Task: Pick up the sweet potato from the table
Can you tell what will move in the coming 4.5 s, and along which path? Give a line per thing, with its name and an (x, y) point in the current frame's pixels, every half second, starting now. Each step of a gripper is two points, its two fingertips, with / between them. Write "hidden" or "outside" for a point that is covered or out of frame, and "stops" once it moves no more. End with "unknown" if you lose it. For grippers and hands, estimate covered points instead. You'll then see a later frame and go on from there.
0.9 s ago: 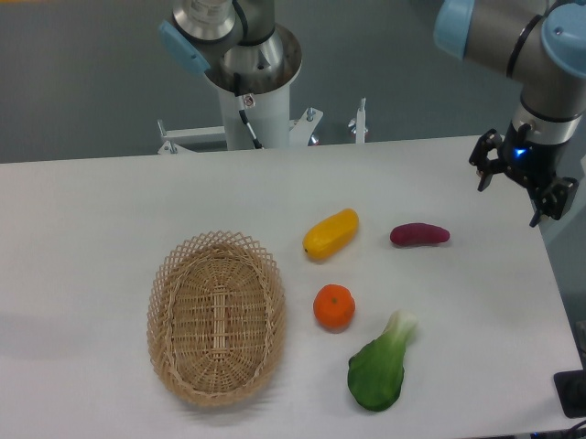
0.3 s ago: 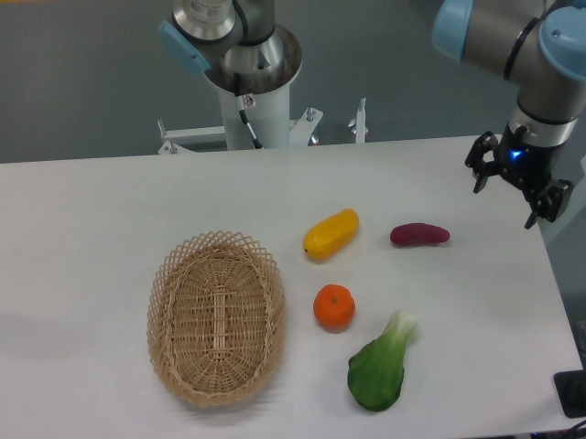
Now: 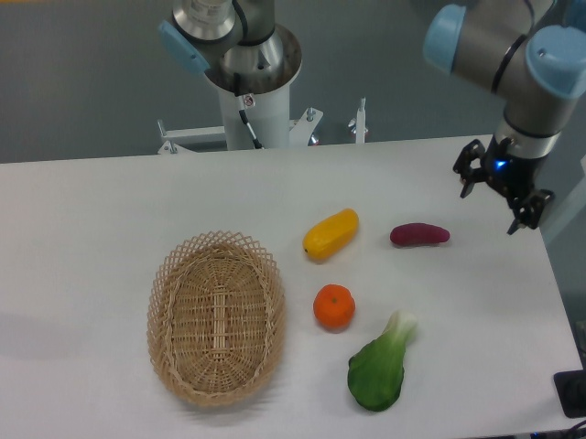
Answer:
purple sweet potato: (419, 235) (419, 235) (419, 235) (419, 235) (419, 235) (426, 239) (443, 243) (441, 267) (420, 294) (409, 301)
gripper: (510, 228)/(466, 196) (473, 237)/(442, 201) (450, 249)/(425, 213) (429, 252)/(407, 215) (424, 249)/(406, 219) (427, 244)/(416, 227) (451, 247)/(438, 230) (452, 269)/(437, 256) (430, 302)/(412, 292) (420, 303)/(401, 294)

